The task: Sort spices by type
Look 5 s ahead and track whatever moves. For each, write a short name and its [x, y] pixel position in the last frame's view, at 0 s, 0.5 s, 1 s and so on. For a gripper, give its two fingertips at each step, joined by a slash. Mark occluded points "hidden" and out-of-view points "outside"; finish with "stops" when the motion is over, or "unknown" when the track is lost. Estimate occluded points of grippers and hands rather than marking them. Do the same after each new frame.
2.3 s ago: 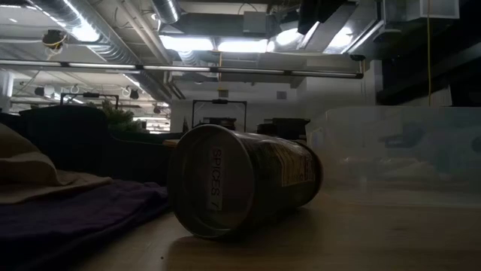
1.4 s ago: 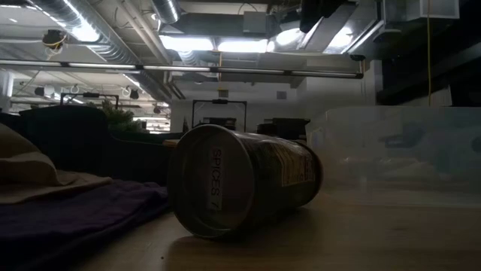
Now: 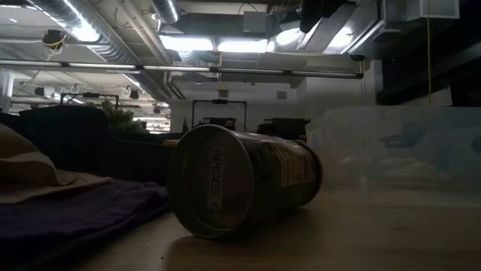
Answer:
small brown spice bottle: hidden hidden hidden hidden hidden hidden hidden hidden [36, 37] [175, 76] [192, 96]
robot's left gripper: outside outside outside outside outside outside outside outside [69, 12]/outside [180, 71]/[184, 54] [207, 87]/[214, 77]
robot's right gripper: [323, 12]/[305, 27] [323, 12]/[304, 27] [322, 12]/[304, 27] [322, 12]/[304, 27] [322, 12]/[304, 27] [322, 11]/[304, 26] [322, 11]/[304, 26] [323, 12]/[304, 27] [349, 17]/[326, 29] outside [316, 12]/[309, 22]

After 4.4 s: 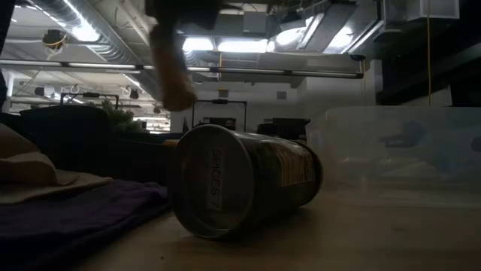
small brown spice bottle: [172, 72] [189, 92] [206, 112] [199, 130] [198, 133] [199, 139] hidden hidden hidden hidden hidden
robot's left gripper: [166, 65]/[168, 47] [209, 84]/[215, 73] [206, 109]/[213, 102] [195, 124]/[204, 120] [196, 125]/[206, 120] [196, 131]/[206, 128] [197, 132]/[206, 129] [199, 133]/[211, 128] [194, 131]/[206, 124] [201, 95]/[211, 83] [206, 23]/[209, 2]
robot's right gripper: outside [323, 7]/[314, 16] [301, 29]/[300, 37] [290, 56]/[289, 62] [292, 68]/[290, 73] [292, 68]/[290, 74] [293, 68]/[290, 74] [294, 68]/[291, 74] [294, 66]/[290, 73] [296, 47]/[288, 62] [332, 38]/[304, 63]

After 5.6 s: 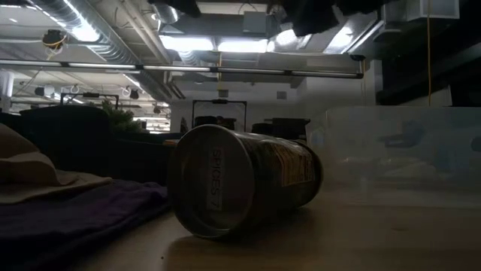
spice can labeled SPICES 7: [245, 181] [245, 181] [245, 181] [245, 181] [237, 180] [225, 178] [225, 158] [225, 160] [224, 163] [223, 166] [221, 169]
robot's left gripper: [199, 14]/outside [207, 31]/[208, 2] [210, 32]/[214, 1] [209, 32]/[214, 0] [209, 33]/outside [209, 33]/[214, 0] [208, 33]/outside [202, 34]/outside [200, 82]/[215, 35] [205, 124]/[222, 86] [199, 166]/[204, 152]
robot's right gripper: [338, 3]/[295, 27] [324, 72]/[277, 78] [310, 122]/[259, 113] [311, 142]/[268, 127] [303, 177]/[262, 155] [300, 177]/[260, 155] [308, 181]/[275, 165] [302, 179]/[276, 168] [294, 176]/[271, 166] [288, 173]/[269, 165] [280, 169]/[265, 162]

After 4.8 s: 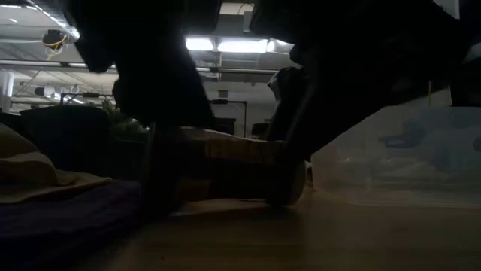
spice can labeled SPICES 7: [222, 168] [218, 170] [219, 170] [220, 169] [238, 137] [265, 85] [280, 42] [276, 12] [274, 0] [276, 0] [279, 0]
robot's left gripper: [202, 151]/[212, 128] [185, 175]/[186, 168] [182, 182]/[182, 180] [184, 178]/[186, 174] [191, 172]/[195, 164] [220, 136]/[229, 114] [274, 51]/[288, 13] [313, 1]/outside outside outside [311, 4]/outside
robot's right gripper: [285, 172]/[269, 164] [275, 166]/[261, 161] [276, 156]/[262, 153] [286, 118]/[270, 123] [296, 59]/[279, 76] [328, 13]/[305, 39] outside outside outside outside outside

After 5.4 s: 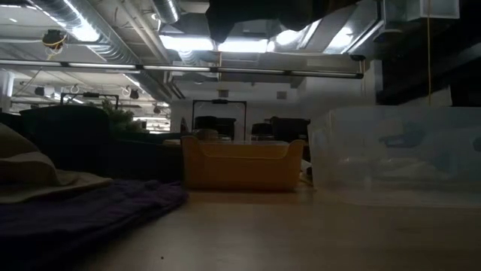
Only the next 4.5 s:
spice can labeled SPICES 7: [282, 0] [280, 0] [272, 0] [270, 0] [267, 0] [266, 0] [266, 0] [269, 0] [272, 0] [277, 0]
robot's left gripper: [312, 2]/outside [312, 2]/outside outside [303, 2]/outside [301, 0]/outside [298, 1]/outside outside outside outside outside

